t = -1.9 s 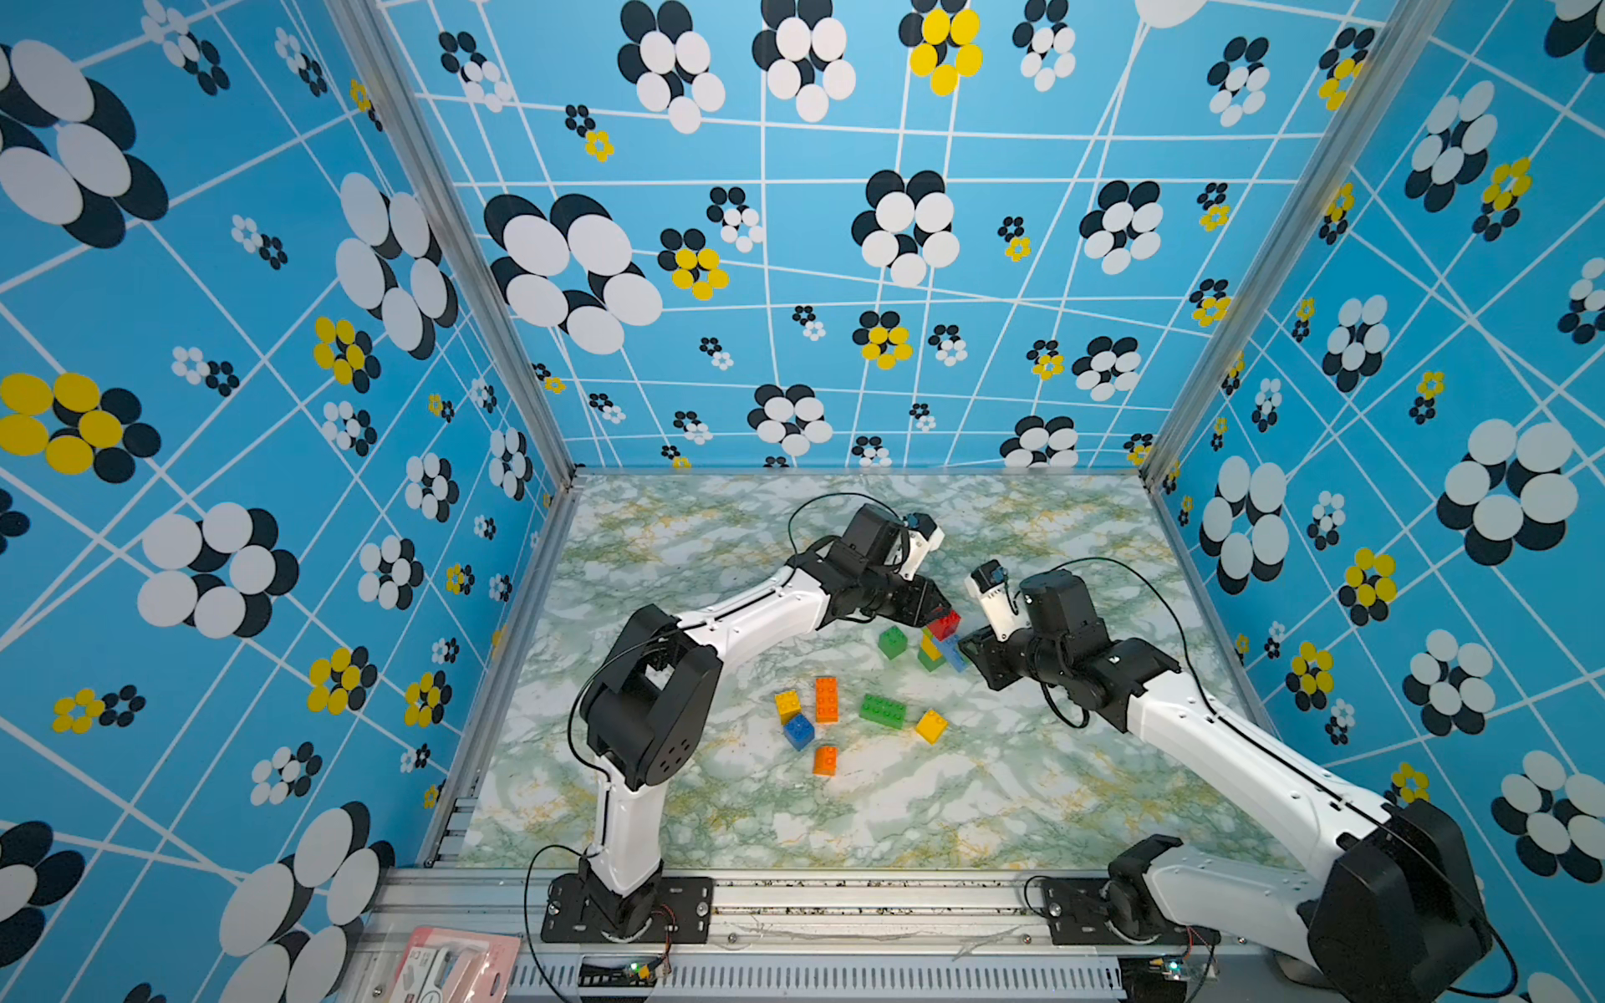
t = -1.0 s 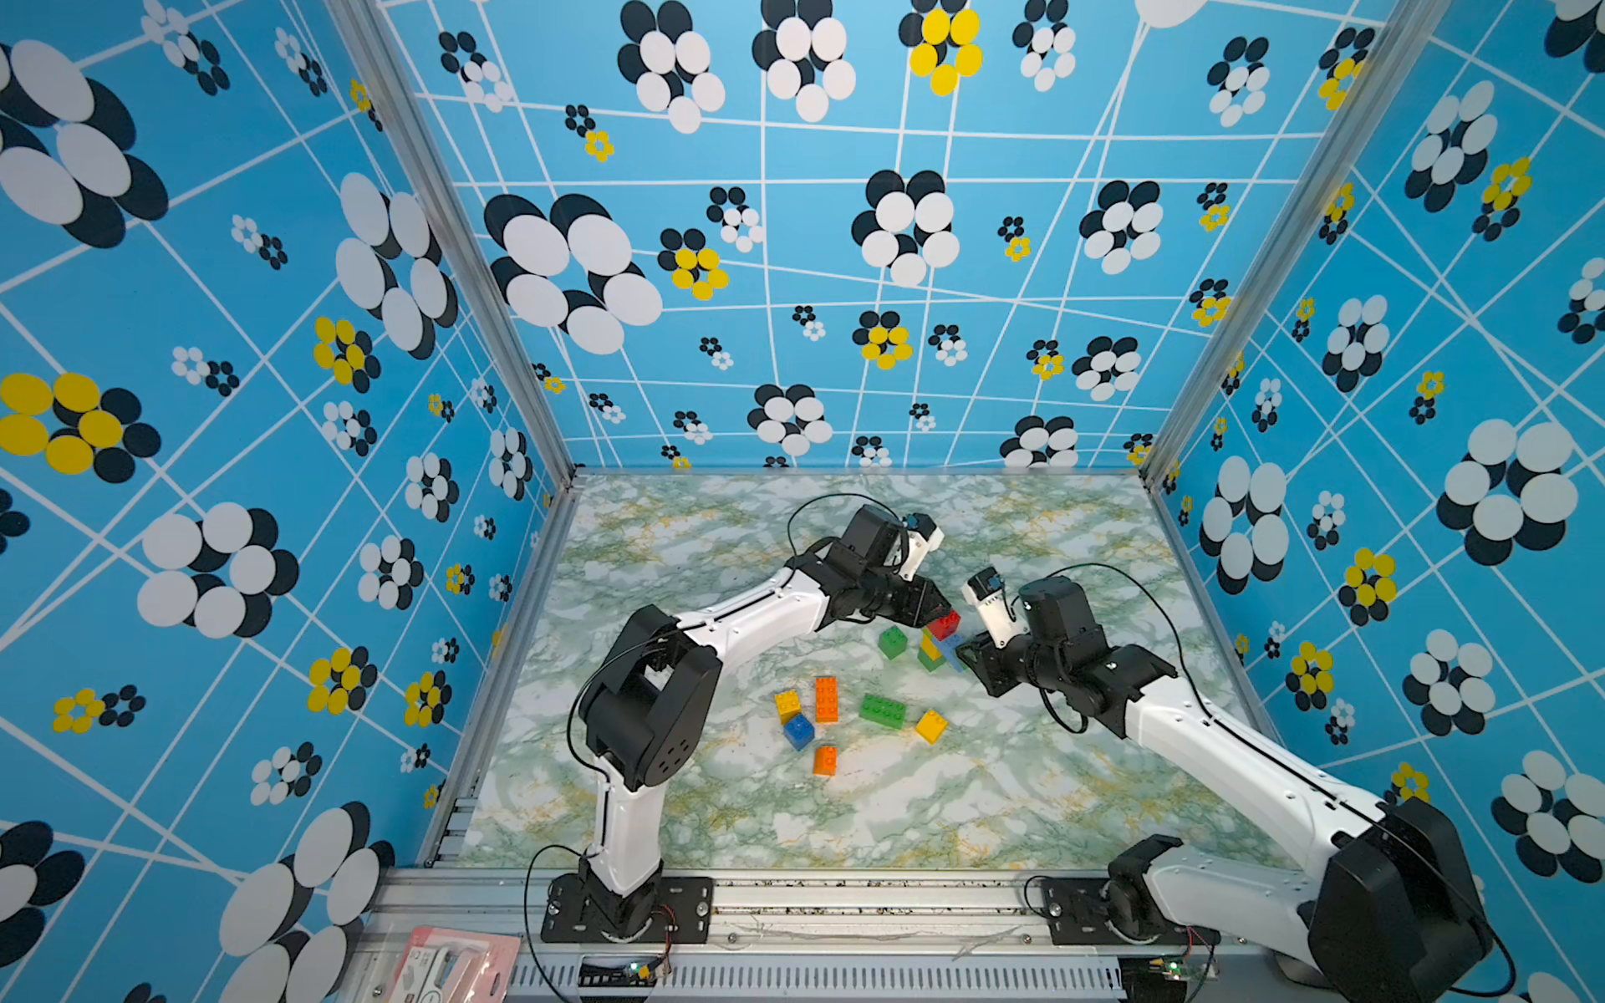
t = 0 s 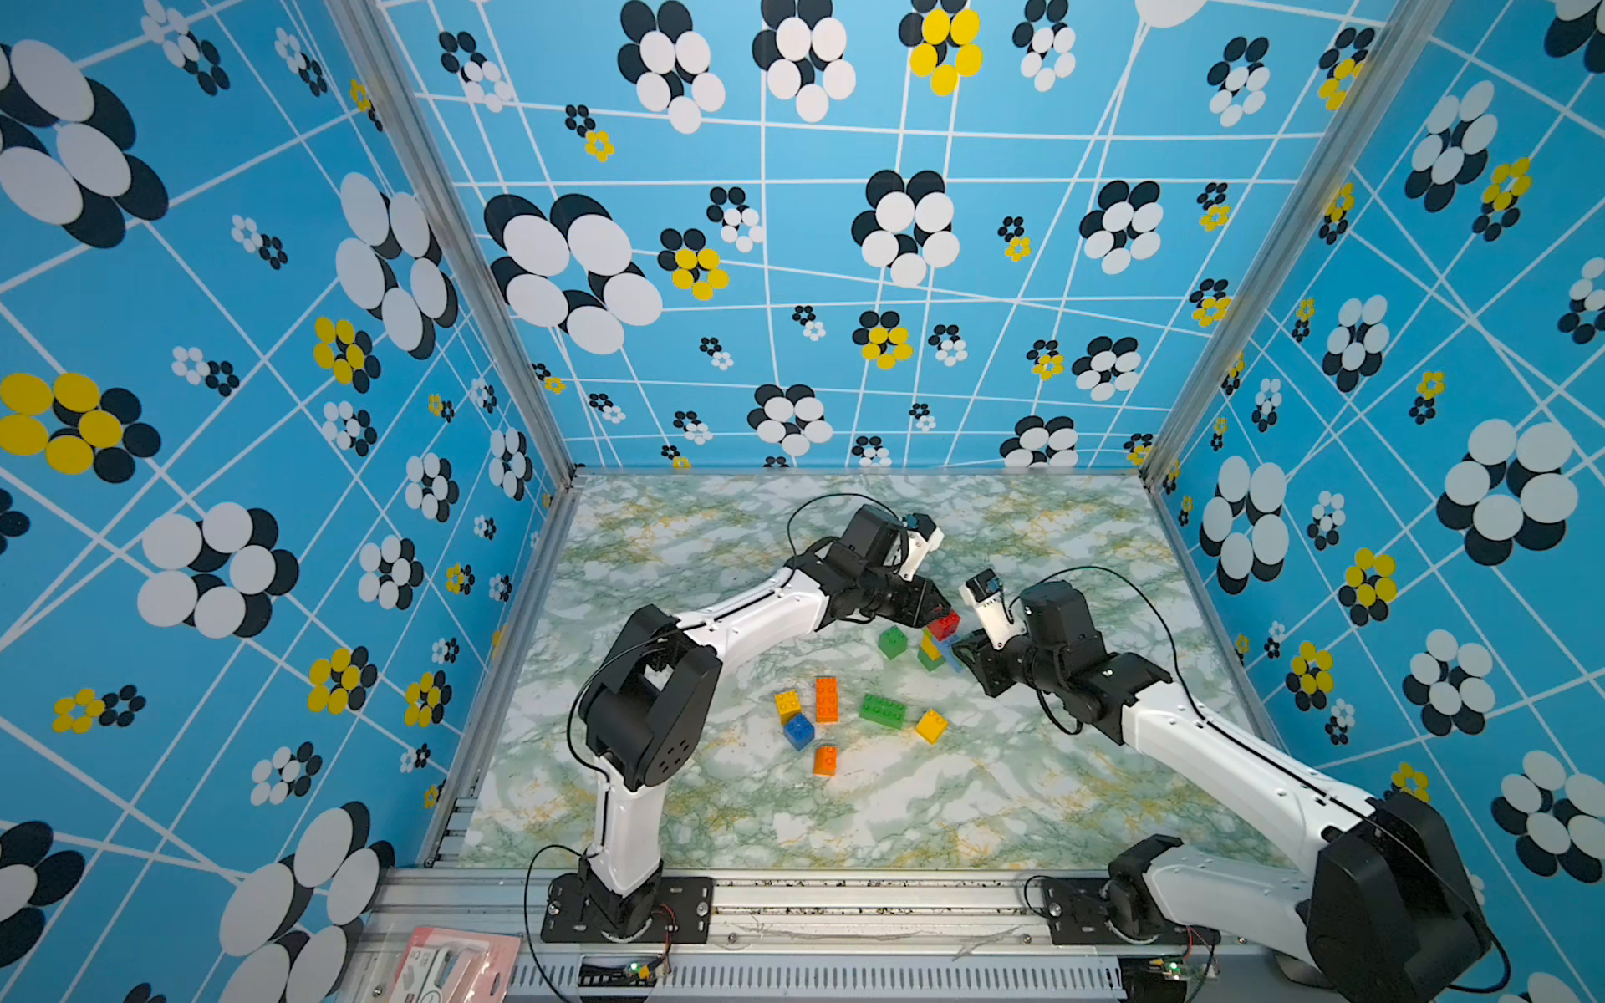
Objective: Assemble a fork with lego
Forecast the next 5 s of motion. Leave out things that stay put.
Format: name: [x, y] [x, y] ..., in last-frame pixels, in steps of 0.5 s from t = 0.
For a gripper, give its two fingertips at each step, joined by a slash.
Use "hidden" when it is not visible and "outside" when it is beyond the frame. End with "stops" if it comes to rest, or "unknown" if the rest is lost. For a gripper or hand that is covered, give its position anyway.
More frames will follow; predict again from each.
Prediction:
robot's right gripper: [955, 649]/[969, 640] [953, 647]/[968, 638] [953, 647]/[968, 638] [953, 647]/[967, 637] [951, 647]/[967, 637] [951, 647]/[966, 637] [934, 664]/[983, 634] [963, 615]/[1004, 629] [976, 625]/[989, 664] [962, 628]/[966, 665] [959, 626]/[957, 657]

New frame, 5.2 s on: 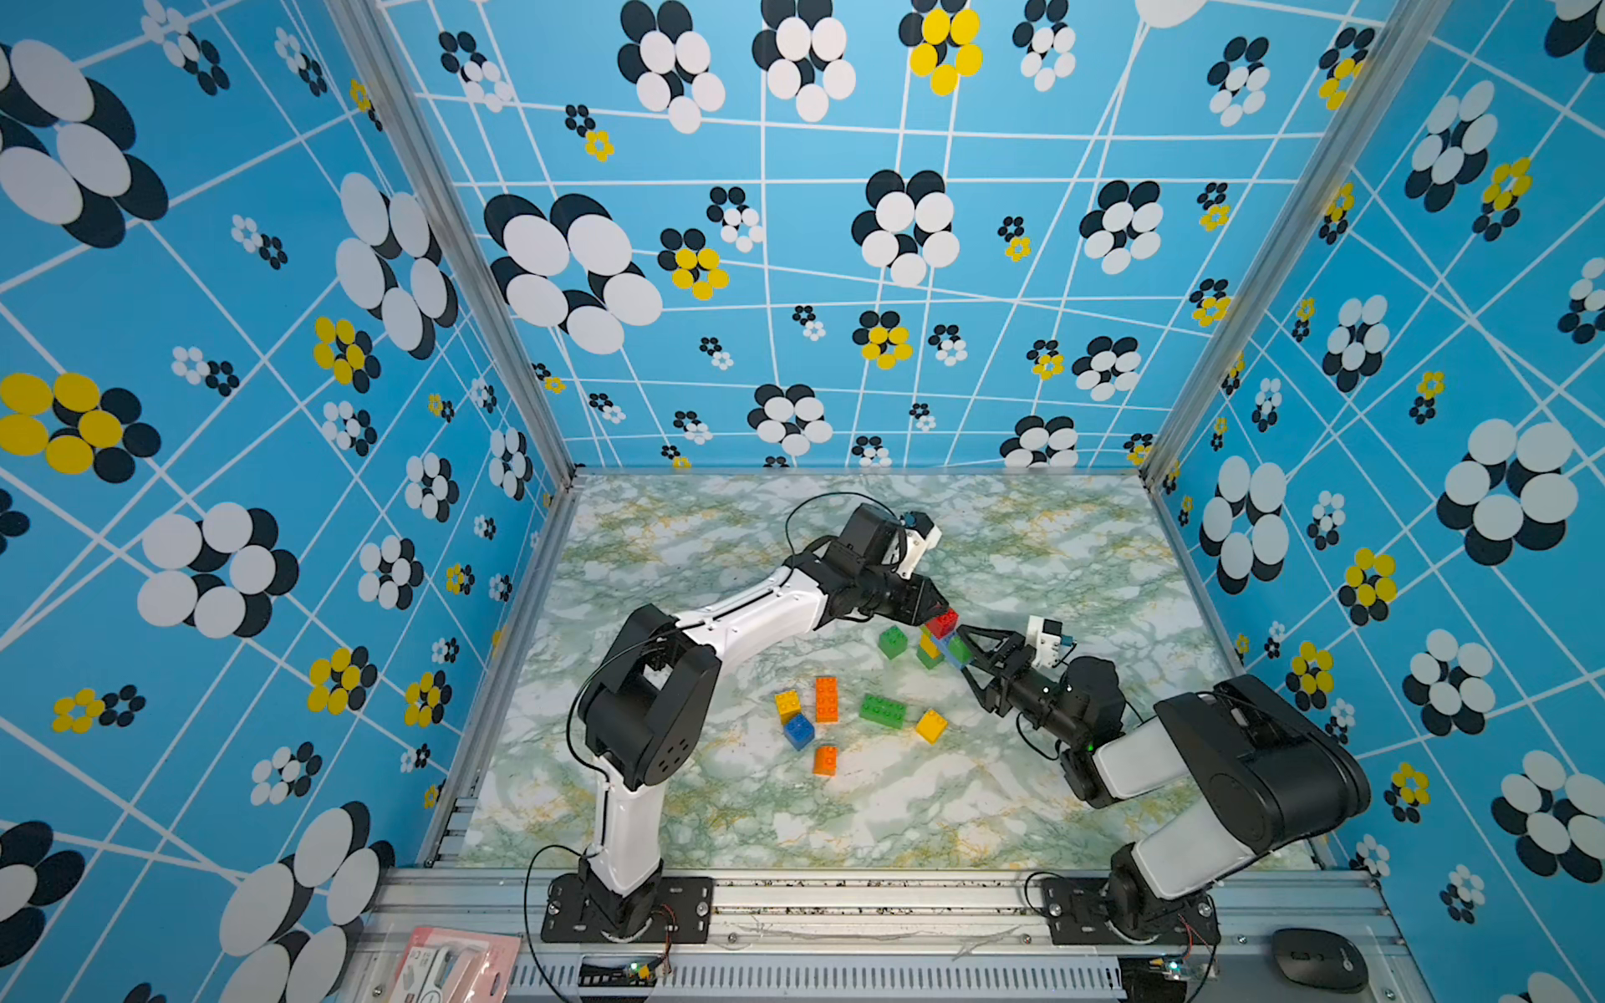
robot's left gripper: [936, 606]/[946, 609] [936, 606]/[945, 609] [936, 606]/[945, 609] [936, 606]/[945, 609] [935, 607]/[945, 609] [933, 605]/[947, 607] [910, 589]/[926, 591] [876, 616]/[892, 618] stops
robot's right gripper: [959, 629]/[958, 657] [959, 631]/[958, 652] [959, 624]/[959, 659] [981, 600]/[1005, 623] [969, 623]/[1014, 625] [944, 621]/[984, 603] [927, 627]/[958, 605] [926, 623]/[949, 604] stops

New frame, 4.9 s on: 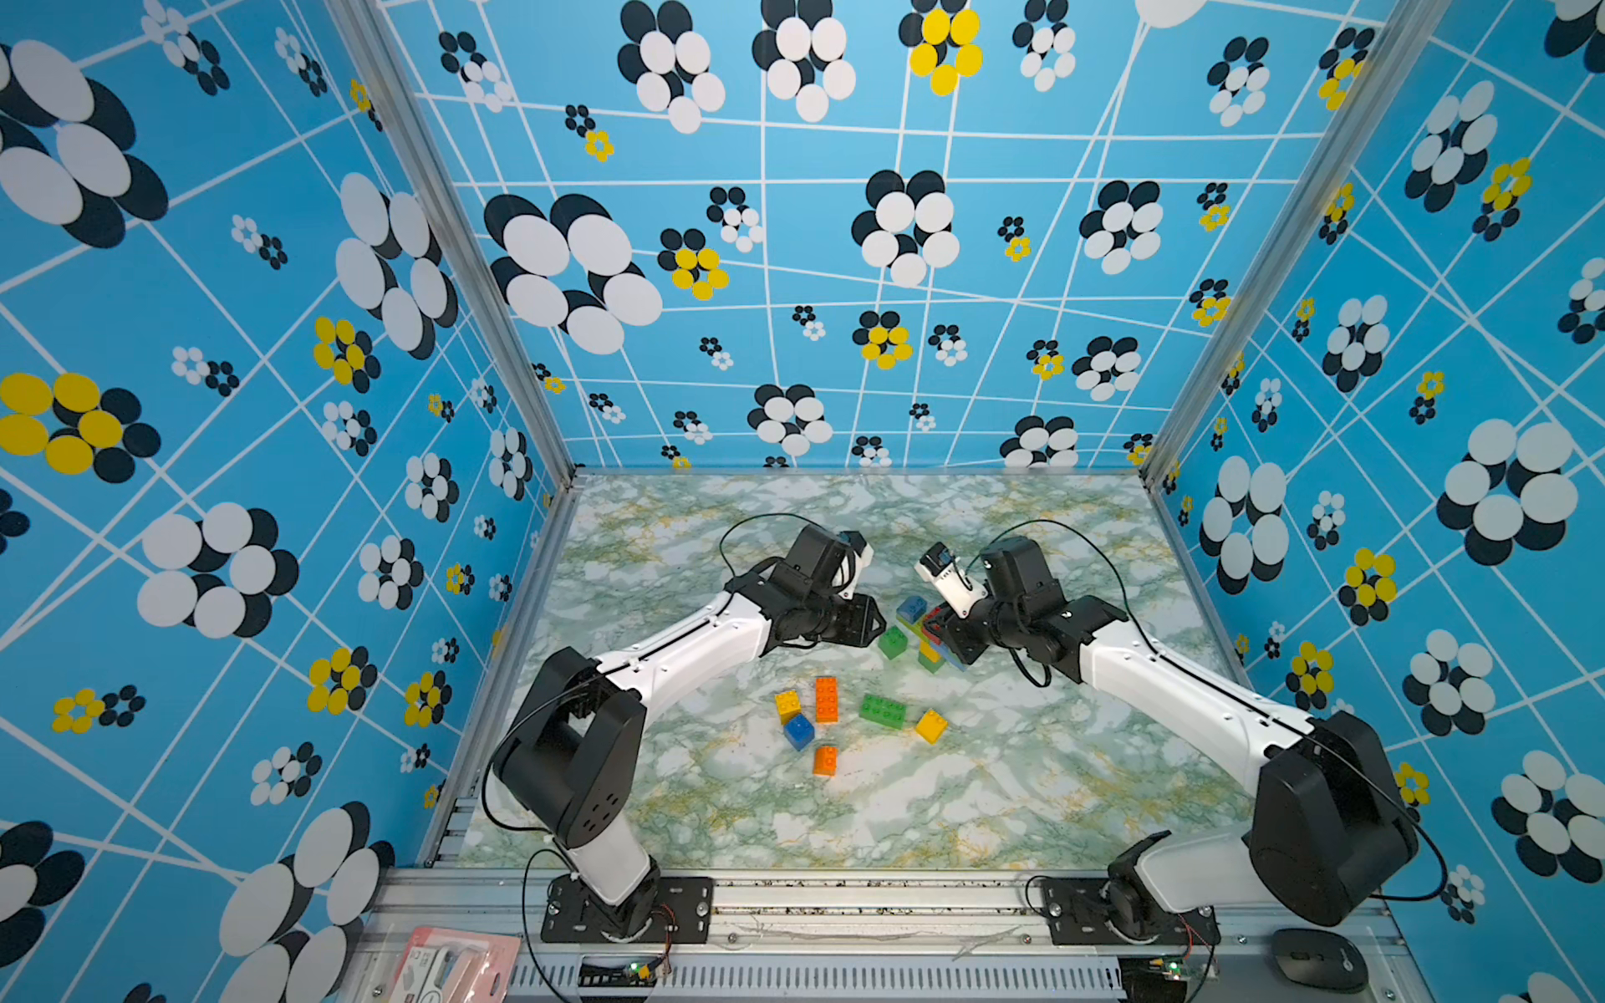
multicolour lego assembly: [938, 629] [953, 607] [946, 617] [958, 624] [950, 639] [949, 639] [946, 635] [945, 621] [953, 599] [953, 599] hidden
robot's left gripper: [868, 625]/[886, 627] [868, 617]/[900, 621] [883, 619]/[919, 625] [916, 616]/[952, 626] [918, 622]/[954, 633] [877, 640]/[915, 651] [851, 644]/[890, 651] [843, 644]/[882, 649] [840, 642]/[879, 646] [806, 659]/[848, 660] [768, 676]/[806, 668]
robot's right gripper: [926, 624]/[939, 612] [955, 583]/[967, 578] [956, 588]/[964, 593] [976, 598]/[983, 606] [975, 595]/[1002, 615] [962, 656]/[1008, 650] [960, 655]/[1011, 645] [957, 636]/[1007, 626] [978, 598]/[1029, 592] [902, 617]/[945, 601] [876, 642]/[904, 625]

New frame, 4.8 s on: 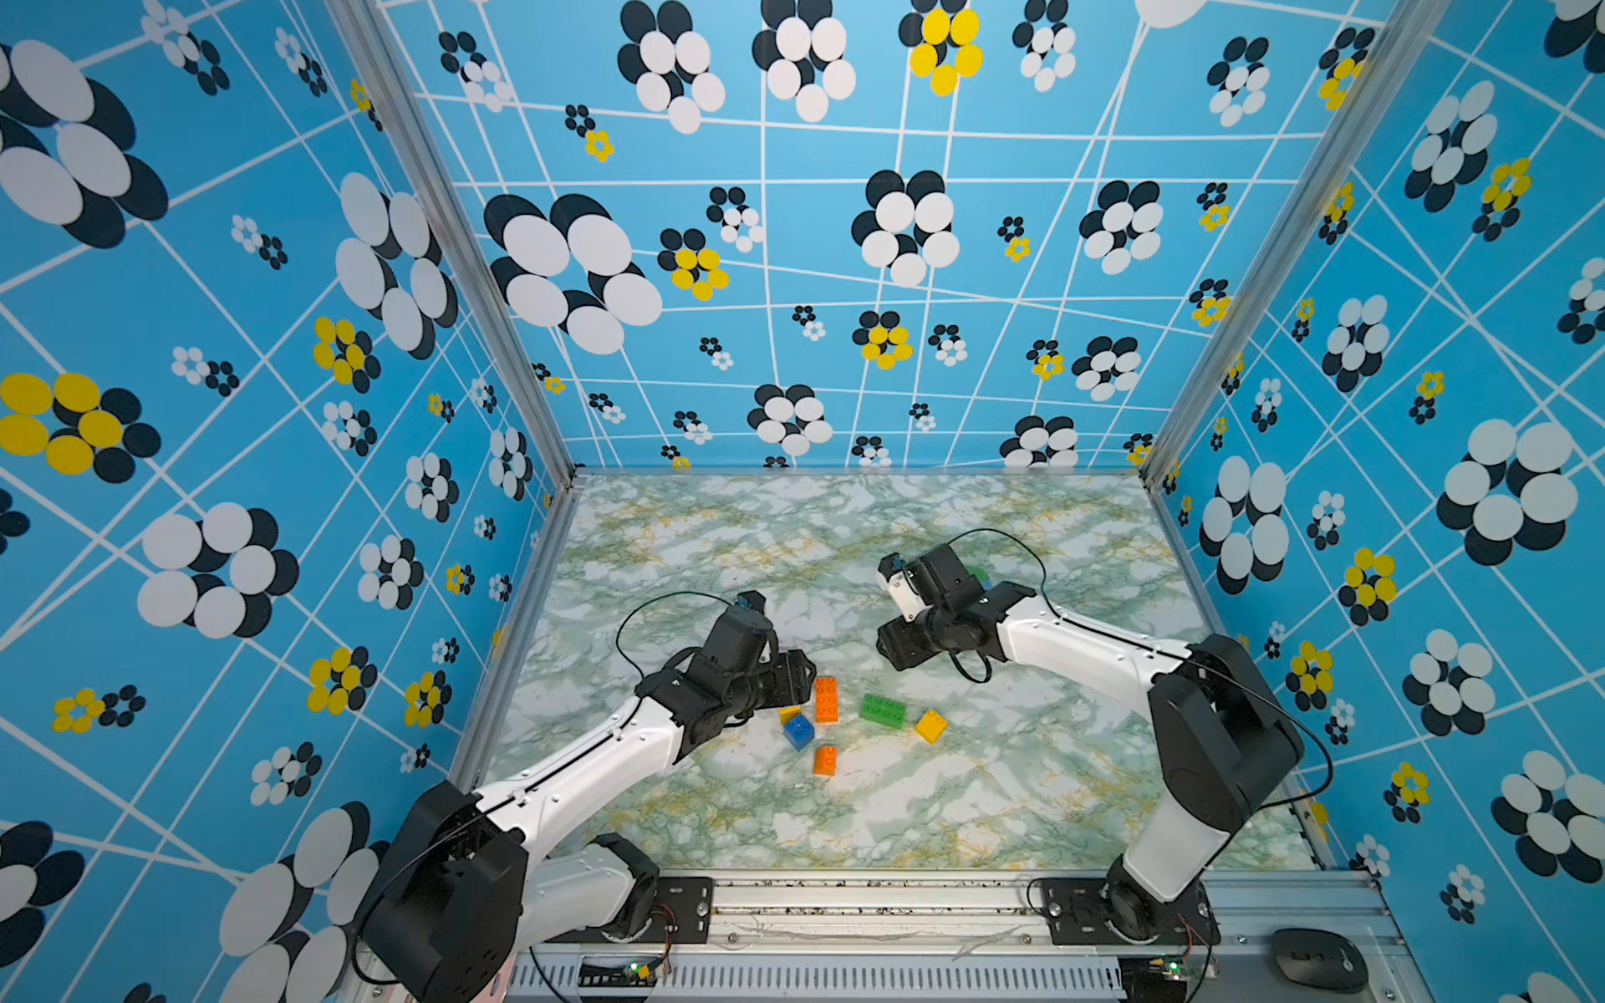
small yellow brick: [787, 705] [787, 705] [787, 705] [787, 705] [787, 705] hidden hidden hidden [787, 710] [785, 710] [835, 692]
long orange brick: [825, 700] [825, 700] [825, 700] [825, 700] [825, 700] [825, 700] [825, 700] [825, 700] [825, 700] [825, 700] [855, 687]
robot's left gripper: [775, 675]/[814, 670] [772, 675]/[808, 666] [771, 682]/[806, 674] [736, 691]/[766, 677] [719, 710]/[742, 687] [725, 711]/[749, 689] [726, 713]/[750, 692] [726, 713]/[750, 692] [726, 712]/[750, 691] [728, 711]/[752, 691] [777, 710]/[808, 699]
robot's right gripper: [879, 647]/[911, 629] [878, 639]/[902, 624] [886, 640]/[901, 631] [857, 640]/[873, 630] [774, 686]/[793, 678] [777, 686]/[796, 680] [776, 693]/[796, 687] [775, 696]/[794, 690] [775, 698]/[794, 692] [774, 696]/[794, 691] [843, 663]/[862, 661]

